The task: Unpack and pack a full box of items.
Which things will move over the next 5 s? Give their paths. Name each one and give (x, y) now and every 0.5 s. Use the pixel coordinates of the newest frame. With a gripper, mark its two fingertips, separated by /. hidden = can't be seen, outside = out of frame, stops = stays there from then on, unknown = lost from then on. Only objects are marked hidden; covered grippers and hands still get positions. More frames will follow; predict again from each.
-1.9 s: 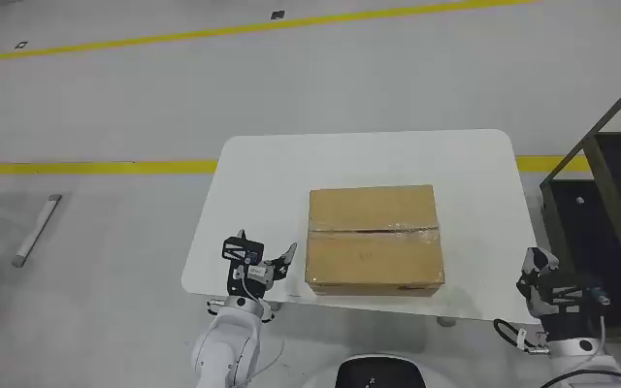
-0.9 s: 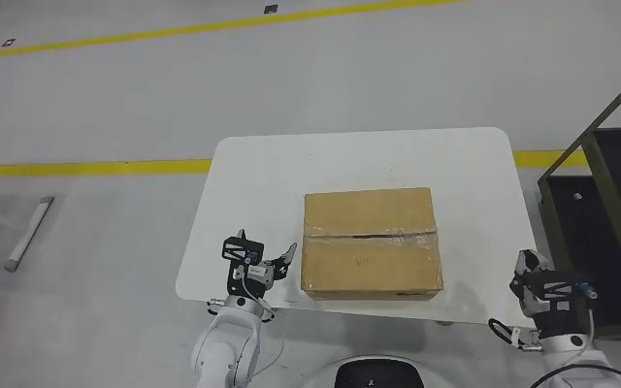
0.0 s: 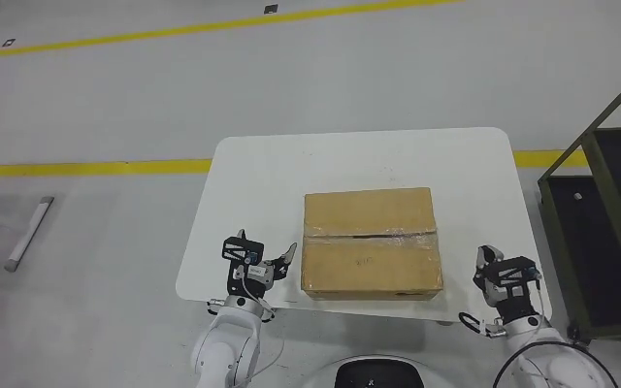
clear packing tape strip: (370, 235) (370, 235) (365, 239) (365, 239) (365, 239) (365, 239) (365, 239) (365, 239) (365, 239) (361, 238) (339, 233)
robot's left gripper: (240, 233)/(299, 247) (240, 233)/(299, 247) (240, 233)/(299, 247) (280, 215)/(341, 246) (303, 215)/(363, 252) (364, 215)/(424, 268) (394, 228)/(444, 287) (395, 225)/(437, 282) (397, 230)/(418, 263) (403, 242)/(404, 243) (383, 222)/(383, 222)
robot's right gripper: (478, 247)/(478, 247) (441, 252)/(441, 252) (428, 256)/(429, 256) (500, 252)/(501, 251) (559, 262)/(560, 262) (561, 267)/(561, 267) (557, 268)/(557, 268) (551, 268)/(552, 268) (551, 268)/(551, 268) (540, 268)/(541, 268) (534, 261)/(535, 261)

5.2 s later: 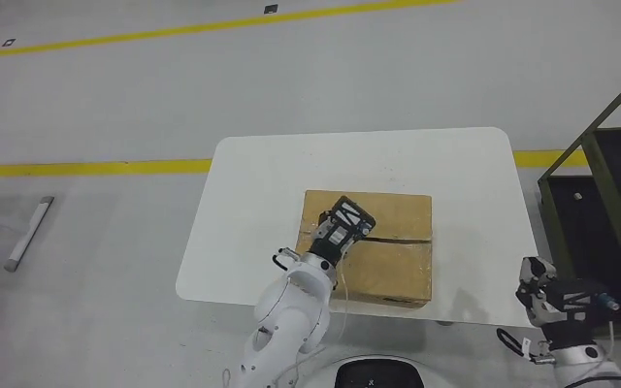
brown cardboard box: (364, 247) (364, 247) (364, 247) (364, 247) (364, 247) (364, 247) (364, 247) (364, 245) (365, 233) (365, 228) (365, 228)
clear packing tape strip: (327, 230) (274, 224) (266, 227) (263, 230) (275, 232) stops
robot's left gripper: (353, 204)/(353, 204) (251, 184)/(252, 184) (203, 196)/(203, 196) (151, 210)/(201, 219) (203, 200)/(263, 220) (332, 200)/(373, 247) (342, 200)/(373, 248) (337, 172)/(370, 217) (355, 123)/(375, 173) (373, 123)/(384, 171) (374, 117)/(396, 165)
robot's right gripper: (523, 257)/(523, 257) (494, 251)/(495, 250) (491, 254)/(492, 253) (489, 257)/(493, 256) (490, 263)/(506, 258) (498, 270)/(523, 263) (499, 274)/(535, 265) (499, 274)/(535, 265) (495, 274)/(532, 265) (485, 285)/(553, 266) (485, 284)/(554, 265)

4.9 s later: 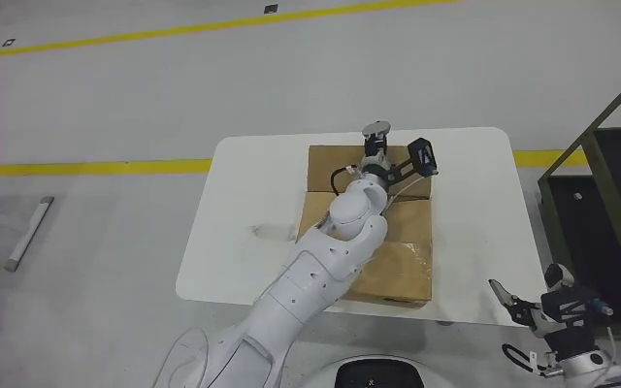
robot's left gripper: (377, 121)/(394, 169) (344, 129)/(384, 173) (290, 151)/(345, 187) (279, 165)/(335, 199) (258, 169)/(318, 197) (255, 171)/(315, 199) (257, 172)/(316, 200) (259, 172)/(317, 203) (262, 169)/(321, 201) (301, 169)/(352, 214) (321, 178)/(364, 230)
robot's right gripper: (485, 284)/(555, 265) (483, 278)/(537, 260) (460, 266)/(492, 241) (452, 257)/(479, 229) (447, 250)/(458, 232) (420, 255)/(437, 238) (412, 263)/(428, 243) (403, 279)/(409, 268) (401, 270)/(402, 269) (413, 262)/(413, 262) (413, 271)/(432, 236)

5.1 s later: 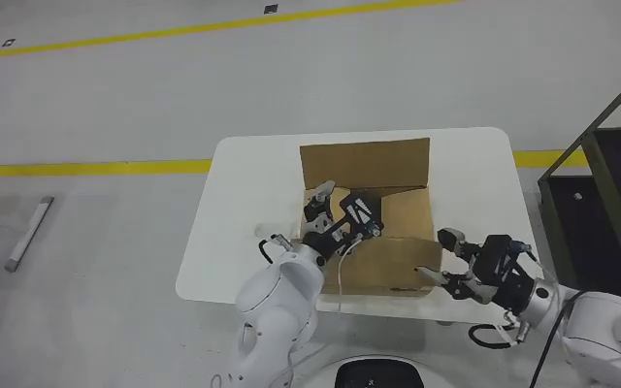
brown cardboard box: (368, 220) (368, 220) (368, 220) (368, 220) (369, 221) (370, 224) (370, 230) (370, 235) (370, 237) stops
robot's left gripper: (322, 181)/(363, 234) (316, 180)/(358, 233) (306, 178)/(352, 227) (298, 180)/(345, 227) (298, 177)/(345, 223) (295, 171)/(344, 218) (295, 170)/(344, 217) (307, 177)/(353, 226) (302, 176)/(349, 224) (310, 180)/(355, 229) (341, 194)/(378, 247)
robot's right gripper: (414, 275)/(439, 232) (430, 257)/(442, 238) (424, 243)/(446, 225) (410, 258)/(419, 247) (416, 316)/(427, 269) (426, 349)/(434, 284) (423, 362)/(430, 296) (466, 318)/(478, 268) (445, 288)/(450, 268) (406, 299)/(407, 298) (454, 250)/(456, 247)

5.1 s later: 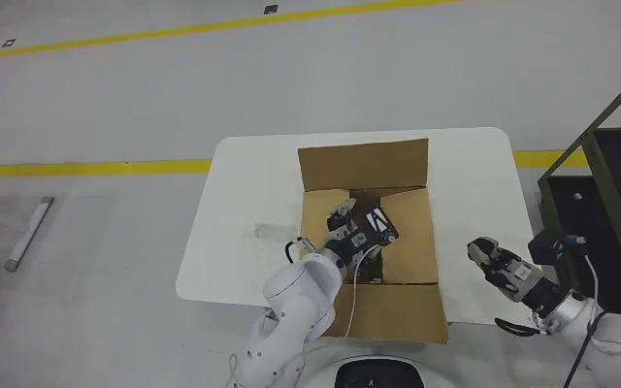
brown cardboard box: (369, 241) (365, 242) (358, 246) (364, 247) (381, 245) (374, 244) (370, 243) (370, 243) (363, 241) (347, 236) (343, 235)
clear packing tape strip: (277, 231) (274, 230) (270, 229) (275, 224) (288, 217) (286, 218) hidden hidden hidden hidden hidden
small white spray bottle: (362, 246) (361, 247) (359, 249) (364, 248) (378, 242) (380, 242) (380, 242) (380, 242) (373, 241) (355, 238) (351, 238)
clear plastic bottle: (346, 254) (346, 255) (343, 255) (346, 253) (357, 248) (362, 248) (362, 248) (362, 248) (355, 248) (338, 247) (335, 247)
robot's left gripper: (344, 198)/(379, 251) (334, 209)/(359, 259) (325, 216)/(339, 246) (329, 217)/(329, 218) (331, 201)/(333, 202) (272, 173)/(317, 207) (251, 186)/(296, 216) (250, 189)/(295, 220) (252, 179)/(301, 214) (277, 168)/(335, 207) (325, 186)/(380, 230)
robot's right gripper: (464, 245)/(466, 244) (461, 248)/(464, 246) (459, 249)/(460, 249) (460, 250)/(460, 250) (449, 240)/(449, 240) (427, 246)/(427, 245) (429, 242)/(429, 242) (481, 235)/(481, 235) (434, 231)/(435, 231) (411, 212)/(412, 212) (426, 229)/(426, 229)

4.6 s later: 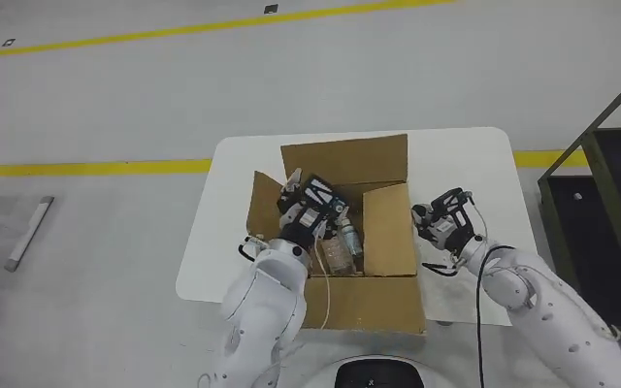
robot's left gripper: (290, 171)/(348, 212) (330, 193)/(385, 233) (338, 206)/(393, 234) (353, 225)/(399, 228) (350, 243)/(386, 231) (362, 247)/(391, 228) (366, 248)/(393, 228) (372, 241)/(401, 225) (405, 229)/(441, 228) (430, 240)/(474, 242) (424, 238)/(467, 238)
robot's right gripper: (408, 211)/(408, 211) (439, 239)/(440, 239) (499, 254)/(500, 254) (492, 257)/(492, 256) (485, 263)/(485, 263) (466, 264)/(466, 264) (421, 257)/(421, 257) (412, 253)/(414, 252) (459, 242)/(486, 238) (519, 223)/(531, 236) (486, 222)/(497, 227)

